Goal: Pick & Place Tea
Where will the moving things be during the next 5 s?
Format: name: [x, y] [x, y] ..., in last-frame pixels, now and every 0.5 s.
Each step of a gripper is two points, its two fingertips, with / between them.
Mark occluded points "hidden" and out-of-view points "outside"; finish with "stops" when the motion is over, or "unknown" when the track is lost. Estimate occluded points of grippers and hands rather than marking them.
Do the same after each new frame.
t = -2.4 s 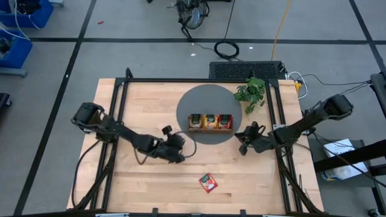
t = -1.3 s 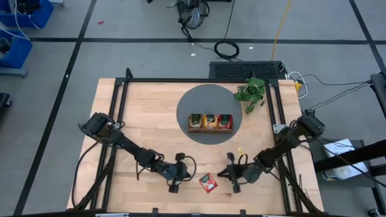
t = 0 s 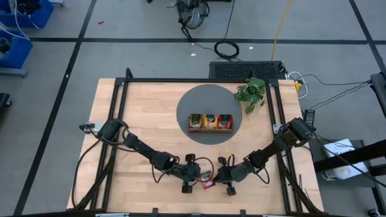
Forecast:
robot's right gripper: [211, 182]/[211, 182] [211, 177]/[211, 177] [211, 177]/[211, 177] [210, 177]/[210, 177] [210, 176]/[210, 176] [211, 176]/[211, 176] [211, 176]/[211, 176] [211, 176]/[211, 176] [212, 175]/[212, 175] stops

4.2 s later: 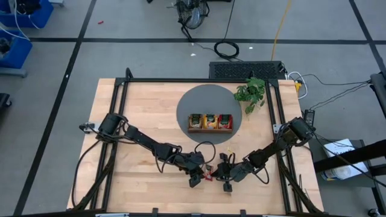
robot's left gripper: [204, 173]/[205, 177] [202, 174]/[203, 178] [199, 168]/[200, 172] [204, 176]/[205, 181] [204, 172]/[205, 177] [203, 171]/[204, 176] [204, 170]/[204, 175] [206, 172]/[206, 176] stops
robot's right gripper: [214, 174]/[214, 174] [214, 173]/[214, 173] [213, 174]/[213, 174] [211, 175]/[211, 175] [211, 175]/[211, 175] [213, 183]/[213, 183] [222, 176]/[222, 170] [219, 171]/[223, 166] [223, 176]/[225, 174] [223, 172]/[223, 172] [222, 170]/[222, 170]

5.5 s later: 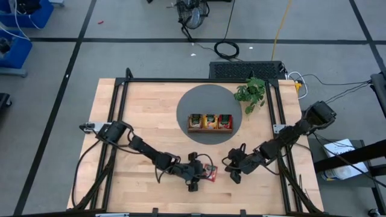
red tea packet: [210, 173] [217, 166] [217, 167] [217, 166] stops
robot's left gripper: [206, 171]/[206, 176] [210, 166]/[211, 171] [210, 167]/[210, 171] [210, 171]/[210, 176] [202, 176]/[202, 182] [206, 162]/[206, 168] [210, 166]/[210, 171] [210, 161]/[210, 166] [212, 161]/[212, 167] [213, 166]/[213, 167] [213, 166]/[213, 166]
robot's right gripper: [224, 171]/[224, 171] [221, 169]/[223, 166] [220, 168]/[221, 166] [219, 167]/[219, 167] [221, 163]/[221, 163] stops

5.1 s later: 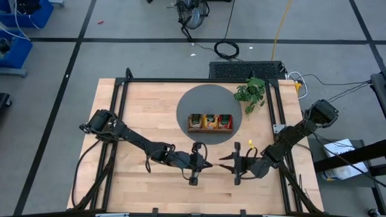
red tea packet: [215, 165] [217, 165] [219, 164] [218, 165] [218, 161] [220, 158] [222, 157] [227, 149] [227, 133] [226, 123] [226, 123]
robot's left gripper: [213, 166]/[213, 166] [214, 164]/[214, 164] [215, 162]/[215, 162] [214, 162]/[214, 163] [209, 160]/[208, 166] [187, 171]/[187, 178] [177, 148]/[176, 149] [171, 138]/[171, 139] [172, 136]/[172, 137] [173, 127]/[173, 128] [173, 127]/[174, 128]
robot's right gripper: [219, 165]/[219, 161] [220, 172]/[219, 161] [221, 165]/[221, 163] [219, 166]/[219, 166] [218, 163]/[218, 163] [221, 157]/[221, 157] [222, 157]/[222, 157] [229, 148]/[229, 148] [225, 136]/[225, 136] [226, 122]/[226, 122] [223, 121]/[223, 121]

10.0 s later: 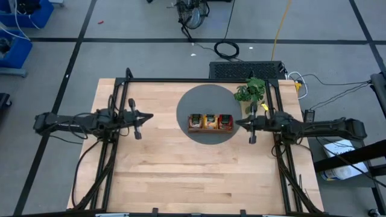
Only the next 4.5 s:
robot's left gripper: [155, 115]/[155, 115] [155, 118]/[155, 118] [155, 120]/[155, 120] [156, 122]/[156, 122] [156, 126]/[156, 126] [155, 133]/[155, 133] [153, 130]/[153, 130] [149, 130]/[149, 130] stops
robot's right gripper: [235, 122]/[235, 121] [236, 124]/[236, 124] [239, 124]/[239, 124] [240, 125]/[240, 125] stops

